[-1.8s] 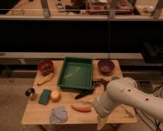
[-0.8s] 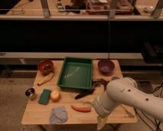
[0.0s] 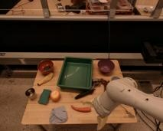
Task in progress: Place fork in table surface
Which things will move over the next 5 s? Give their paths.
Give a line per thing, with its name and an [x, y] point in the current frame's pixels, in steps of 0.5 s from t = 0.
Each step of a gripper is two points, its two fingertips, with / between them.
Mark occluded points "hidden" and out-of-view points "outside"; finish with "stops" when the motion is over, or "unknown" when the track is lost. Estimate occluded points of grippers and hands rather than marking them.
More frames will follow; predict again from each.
robot's right gripper: [97, 126]/[84, 104] [97, 126]/[84, 104] [97, 126]/[84, 104] [97, 125]/[84, 104] [95, 107]/[83, 88] [94, 86]/[83, 69] [96, 78]/[86, 62] [96, 78]/[86, 62] [96, 78]/[86, 62] [99, 76]/[91, 59] [117, 74]/[110, 57]

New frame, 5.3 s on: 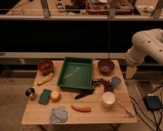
robot's right gripper: [127, 77]/[122, 59] [131, 81]/[132, 63] [130, 82]/[132, 64] [133, 93]/[134, 76] [139, 106]/[139, 87] [139, 110]/[139, 90] [138, 110]/[138, 91] [132, 117]/[131, 97] [131, 118]/[130, 98] [126, 114]/[125, 95] [125, 113]/[125, 95]

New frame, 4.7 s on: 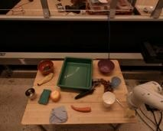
metal fork: [126, 109] [126, 109] [126, 109] [126, 109] [126, 108] [126, 107] [129, 102] [134, 97] [136, 94] [135, 95] [131, 98]
robot's right gripper: [125, 114]/[124, 96] [125, 113]/[125, 95] [124, 114]/[124, 97] [123, 114]/[123, 99] [122, 109]/[122, 104] [123, 108]/[123, 104] [128, 102]/[128, 98] [133, 98]/[133, 93] [137, 95]/[137, 90] [136, 96]/[136, 91] [130, 100]/[130, 95]

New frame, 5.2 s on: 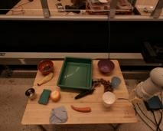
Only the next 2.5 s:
metal fork: [129, 100] [127, 103] [124, 107] [122, 111] [121, 112] [120, 112]
robot's right gripper: [129, 101]/[129, 97] [126, 104]/[126, 100] [123, 108]/[122, 104] [120, 112]/[120, 108] [120, 117]/[116, 106] [122, 119]/[116, 102]

